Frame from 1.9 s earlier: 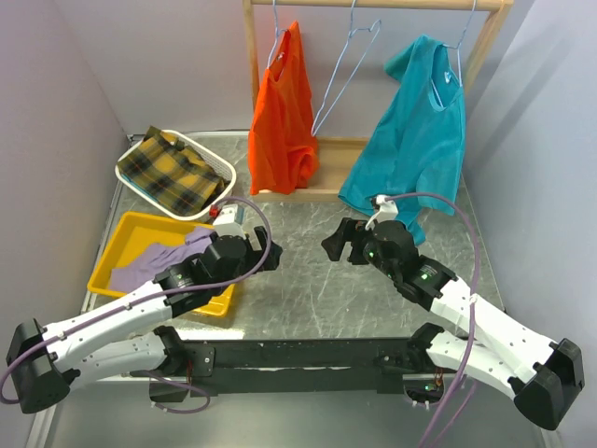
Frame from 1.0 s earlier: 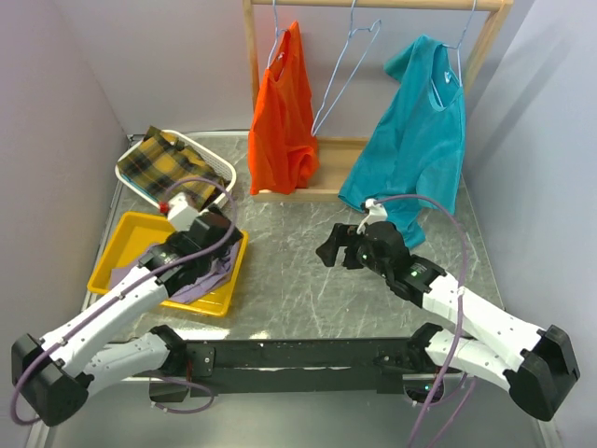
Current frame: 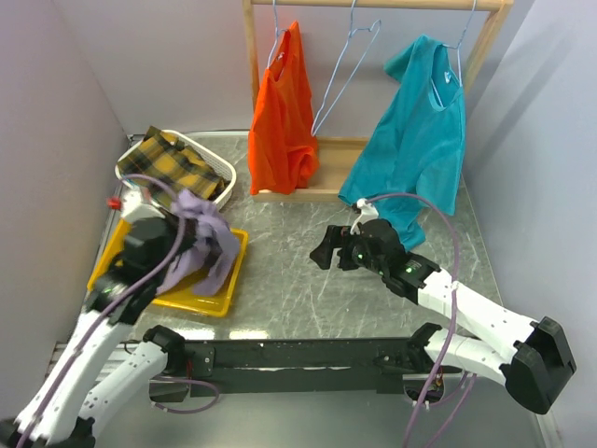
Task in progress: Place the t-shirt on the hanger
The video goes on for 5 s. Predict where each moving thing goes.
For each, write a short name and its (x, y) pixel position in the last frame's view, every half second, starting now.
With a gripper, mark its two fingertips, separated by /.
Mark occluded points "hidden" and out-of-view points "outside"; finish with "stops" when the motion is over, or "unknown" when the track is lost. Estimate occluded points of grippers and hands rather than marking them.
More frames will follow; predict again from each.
purple t-shirt: (198, 245) (213, 221) (260, 239) (267, 244) (293, 240) (313, 242) (316, 259) (322, 264) (330, 259) (332, 259) (353, 231)
robot's left gripper: (192, 221)/(193, 221) (196, 190)/(197, 190) (235, 204)/(236, 205) (255, 211)/(255, 211) (260, 207)/(261, 207) (281, 246)/(289, 248) (287, 269)/(301, 276) (310, 255)/(327, 263) (318, 253)/(336, 262) (320, 241)/(320, 241) (303, 148)/(303, 148)
robot's right gripper: (311, 254)/(337, 252) (312, 237)/(337, 234) (313, 239)/(336, 236) (295, 244)/(310, 243) (327, 241)/(327, 241) (370, 169)/(370, 169) (350, 214)/(350, 214) (356, 203)/(356, 203) (366, 184)/(366, 184) (376, 188)/(376, 188) (425, 135)/(425, 135)

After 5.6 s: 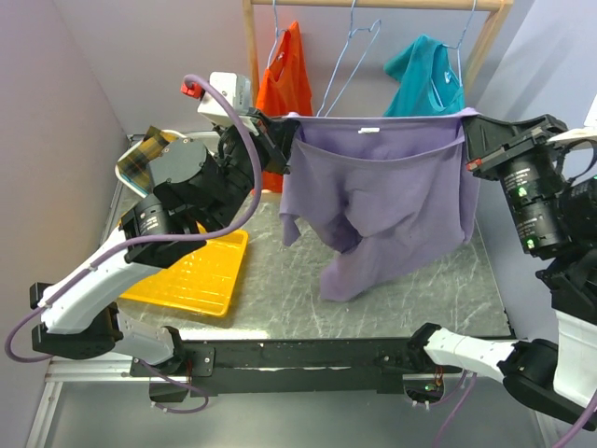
purple t-shirt: (379, 196) (358, 202) (352, 233) (350, 274) stops
robot's left gripper: (296, 117)/(296, 117) (278, 100)/(278, 100) (280, 114)/(280, 114) (293, 240)/(293, 240) (283, 253)/(284, 253) (290, 254)/(292, 254) (295, 251)/(296, 251) stops
robot's right gripper: (463, 111)/(463, 111) (456, 102)/(456, 102) (467, 92)/(467, 92) (364, 231)/(364, 231) (350, 235)/(360, 236) (333, 191)/(361, 196) (323, 83)/(355, 94) (322, 97)/(350, 106) (340, 110)/(353, 114) (348, 100)/(359, 102) (349, 100)/(356, 100)

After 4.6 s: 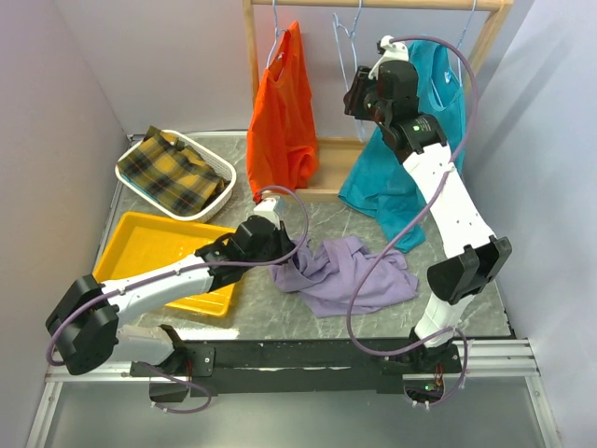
light blue wire hanger: (352, 64) (356, 64) (349, 64) (354, 63) (353, 63) (359, 61) (371, 66) (368, 125) (358, 206) (349, 271) (343, 271)
robot's left gripper: (294, 249)/(295, 249) (293, 250)/(294, 250) (293, 250)/(294, 250) (293, 250)/(294, 250) (293, 250)/(294, 250) (292, 249)/(293, 249) (287, 249)/(288, 249) (278, 249)/(279, 249) (270, 246)/(270, 246) (267, 240)/(268, 240) (265, 237)/(268, 238)
robot's right gripper: (346, 98)/(357, 99) (350, 100)/(358, 100) (356, 108)/(366, 107) (353, 106)/(359, 105) (356, 109)/(356, 109) (361, 100)/(361, 100) (370, 110)/(370, 110) (374, 201)/(374, 201) (372, 289)/(372, 289) (367, 311)/(367, 311) (364, 314)/(364, 314)

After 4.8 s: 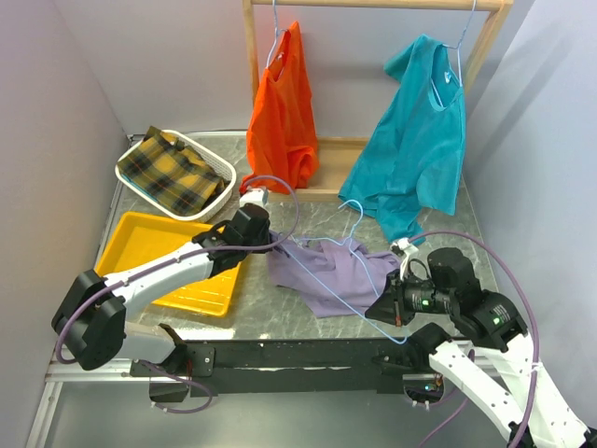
purple t-shirt: (336, 273) (336, 273) (336, 273) (331, 266) (322, 262) (316, 269) (312, 271) (309, 270) (310, 272) stops
light blue wire hanger: (345, 272) (341, 271) (333, 268) (321, 254) (302, 242) (269, 250) (256, 252) (253, 253) (258, 259) (263, 266) (262, 269)
robot's left gripper: (266, 238)/(268, 238) (265, 238)/(266, 238) (281, 236)/(282, 237) (292, 233)/(293, 234) (302, 239)/(302, 239) (257, 240)/(271, 244) (248, 236)/(268, 244) (259, 227)/(281, 234) (265, 228)/(268, 229) (265, 234)/(268, 235) (262, 237)/(265, 238)
robot's right gripper: (365, 313)/(365, 313) (365, 311)/(365, 311) (357, 309)/(357, 309) (346, 294)/(346, 294) (329, 281)/(329, 281) (300, 293)/(300, 293) (285, 295)/(285, 295) (284, 297)/(284, 297) (285, 296)/(285, 296) (284, 293)/(301, 277) (280, 247)/(296, 245)

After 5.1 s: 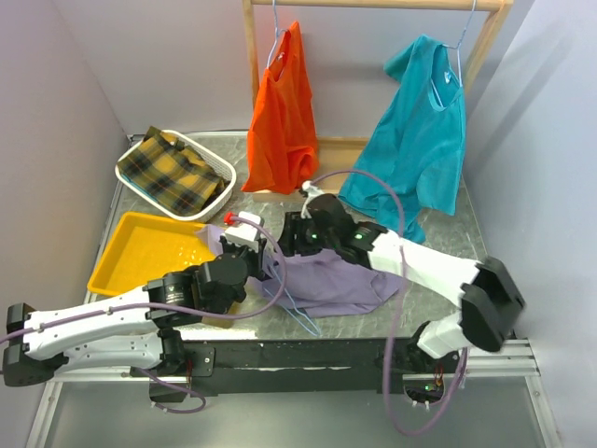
purple t-shirt: (312, 275) (312, 276) (308, 275) (305, 275) (306, 274) (307, 273) (310, 271) (311, 268) (310, 254) (283, 258) (269, 275)
light blue wire hanger: (262, 270) (259, 270) (258, 264) (259, 255) (263, 246) (267, 241) (270, 238) (272, 233) (271, 212) (258, 210) (252, 239)
robot's left gripper: (261, 237)/(264, 238) (257, 236)/(260, 237) (250, 233)/(253, 234) (242, 225)/(245, 225) (239, 215)/(242, 214) (238, 212)/(241, 212) (242, 208)/(245, 208) (247, 200)/(250, 200) (256, 200)/(259, 199) (259, 154)/(262, 154) (279, 181)/(280, 181)
robot's right gripper: (275, 249)/(290, 247) (282, 257)/(282, 257) (310, 253)/(310, 253) (328, 270)/(328, 270) (333, 265)/(333, 265) (337, 263)/(337, 263) (343, 258)/(343, 258) (324, 255)/(324, 255) (312, 239)/(312, 239) (293, 179)/(293, 179) (304, 221)/(325, 211)

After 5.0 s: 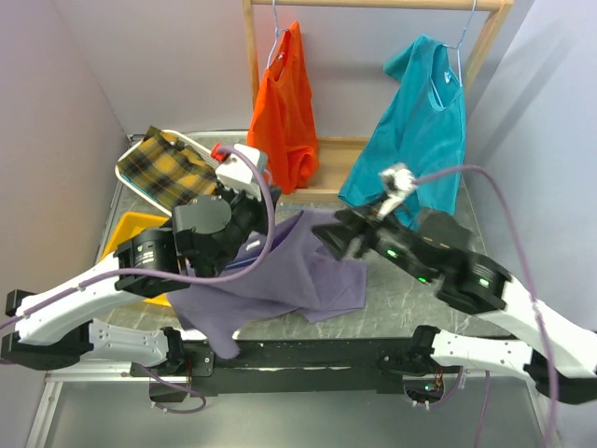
purple t-shirt: (269, 277) (272, 289) (271, 290) (274, 291) (277, 290) (291, 278) (311, 273) (320, 268) (326, 274) (340, 250) (349, 207)
light blue wire hanger: (252, 243) (262, 262) (262, 264) (262, 266) (267, 262) (285, 244) (304, 234) (326, 228) (341, 237) (368, 204) (389, 137)
robot's left gripper: (279, 188)/(281, 189) (289, 230)/(290, 231) (291, 234)/(292, 236) (286, 235)/(287, 236) (289, 230)/(290, 232) (298, 213)/(305, 222) (298, 196)/(319, 219) (273, 182)/(301, 208) (269, 178)/(298, 195) (281, 187)/(309, 200) (279, 190)/(308, 202)
robot's right gripper: (313, 225)/(334, 212) (328, 278)/(344, 256) (320, 297)/(329, 281) (331, 299)/(343, 280) (328, 300)/(332, 293) (342, 296)/(342, 296) (350, 292)/(350, 292) (362, 291)/(362, 291) (376, 307)/(376, 307) (384, 281)/(384, 281) (392, 214)/(392, 214)

